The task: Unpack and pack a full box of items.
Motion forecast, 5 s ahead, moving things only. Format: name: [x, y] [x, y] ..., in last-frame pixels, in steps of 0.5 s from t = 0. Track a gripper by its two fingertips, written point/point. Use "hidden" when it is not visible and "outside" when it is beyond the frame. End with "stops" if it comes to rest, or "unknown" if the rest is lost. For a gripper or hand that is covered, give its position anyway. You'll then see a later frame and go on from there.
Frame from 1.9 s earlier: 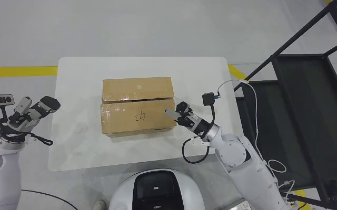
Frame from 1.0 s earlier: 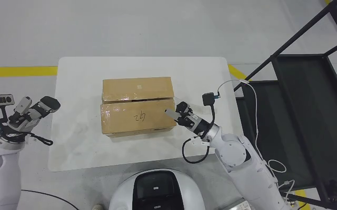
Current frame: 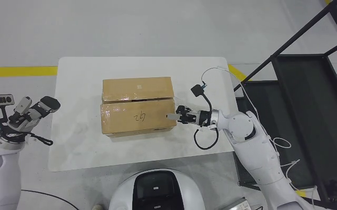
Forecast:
cardboard box: [138, 107] [138, 107] [138, 107] [138, 107] [138, 112] [138, 118] stops
robot's left gripper: [57, 98]/[26, 100] [57, 98]/[26, 100] [57, 98]/[26, 100] [57, 98]/[26, 100] [57, 98]/[26, 100] [57, 98]/[26, 100] [57, 98]/[26, 100] [76, 102]/[49, 102] [101, 107]/[80, 98] [105, 106]/[87, 94] [106, 91]/[85, 75]
robot's right gripper: [167, 117]/[176, 111] [168, 107]/[177, 105] [163, 105]/[170, 104] [167, 111]/[170, 108] [160, 152]/[165, 138] [153, 159]/[165, 149] [157, 153]/[166, 145] [168, 140]/[171, 135] [182, 119]/[182, 119] [185, 122]/[185, 119] [187, 123]/[186, 119]

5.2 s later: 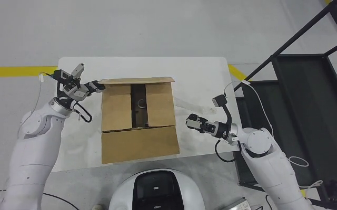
cardboard box: [139, 119] [138, 107] [138, 109] [138, 111] [138, 109] [138, 108] [138, 108] [138, 108] [138, 108] [137, 107] [135, 107]
robot's left gripper: [104, 82]/[81, 65] [108, 58]/[87, 36] [107, 61]/[97, 38] [106, 69]/[103, 45] [103, 50]/[93, 29] [101, 83]/[83, 74] [93, 107]/[76, 103] [93, 107]/[76, 103] [93, 107]/[76, 103] [94, 107]/[78, 103] [80, 102]/[63, 96]
robot's right gripper: [187, 123]/[186, 119] [187, 123]/[186, 119] [187, 123]/[186, 119] [187, 123]/[186, 119] [187, 123]/[186, 119] [176, 121]/[179, 117] [144, 109]/[157, 113] [144, 109]/[157, 113] [123, 110]/[142, 116] [110, 114]/[129, 120] [87, 111]/[105, 113]

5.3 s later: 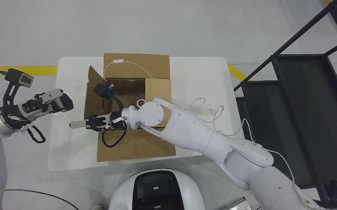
robot's left gripper: [74, 99]/[60, 92] [83, 95]/[84, 77] [67, 93]/[57, 73] [66, 97]/[60, 79] [67, 91]/[67, 72] [65, 85]/[57, 63] [74, 91]/[78, 67] [72, 101]/[88, 79] [92, 109]/[112, 90] [103, 104]/[122, 87] [104, 94]/[122, 82]
robot's right gripper: [70, 125]/[93, 124] [70, 123]/[93, 122] [93, 109]/[110, 110] [114, 108]/[127, 114] [99, 118]/[113, 119] [64, 121]/[87, 120] [65, 113]/[87, 115] [113, 96]/[127, 100] [138, 97]/[147, 101] [144, 98]/[152, 102] [141, 99]/[147, 102]

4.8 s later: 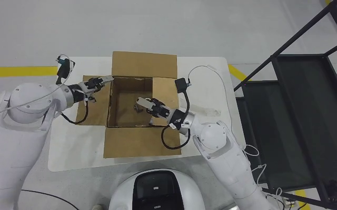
robot's left gripper: [96, 95]/[113, 77] [122, 92]/[136, 84] [123, 93]/[137, 84] [143, 90]/[159, 83] [143, 89]/[158, 81] [145, 91]/[160, 83] [157, 86]/[169, 77] [179, 88]/[187, 79] [169, 80]/[173, 75] [131, 79]/[129, 77] [120, 80]/[112, 76]
robot's right gripper: [139, 101]/[147, 103] [151, 105]/[154, 107] [149, 106]/[153, 110] [148, 116]/[154, 121] [147, 116]/[154, 120] [148, 116]/[154, 121] [148, 123]/[155, 127] [157, 115]/[166, 119] [185, 107]/[194, 119] [181, 103]/[194, 114] [149, 101]/[173, 101]

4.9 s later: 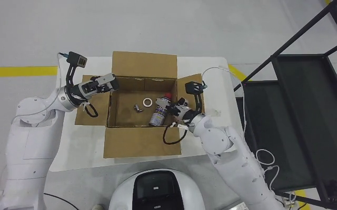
blue spray can with red cap: [161, 110] [161, 110] [161, 110] [161, 110] [160, 110] [162, 110] [162, 110] [157, 108] [153, 108] stops
robot's right gripper: [155, 101]/[178, 102] [140, 100]/[167, 106] [140, 100]/[167, 106] [141, 105]/[166, 109] [151, 107]/[167, 109] [146, 108]/[172, 113] [146, 108]/[170, 113] [147, 107]/[165, 111] [151, 103]/[159, 105] [154, 106]/[157, 106] [140, 106]/[165, 110]

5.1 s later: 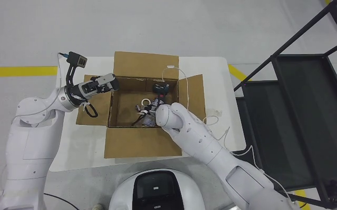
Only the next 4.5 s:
blue spray can with red cap: [154, 110] [154, 105] [155, 100] [155, 94] [159, 86] [175, 81] [206, 78] [237, 79] [240, 80] [237, 84]
robot's right gripper: [139, 106]/[165, 111] [142, 108]/[161, 112] [145, 104]/[157, 107] [147, 92]/[159, 94] [151, 83]/[162, 84] [151, 83]/[162, 84] [209, 72]/[216, 73] [232, 76]/[240, 78] [234, 74]/[245, 77] [226, 82]/[238, 84]

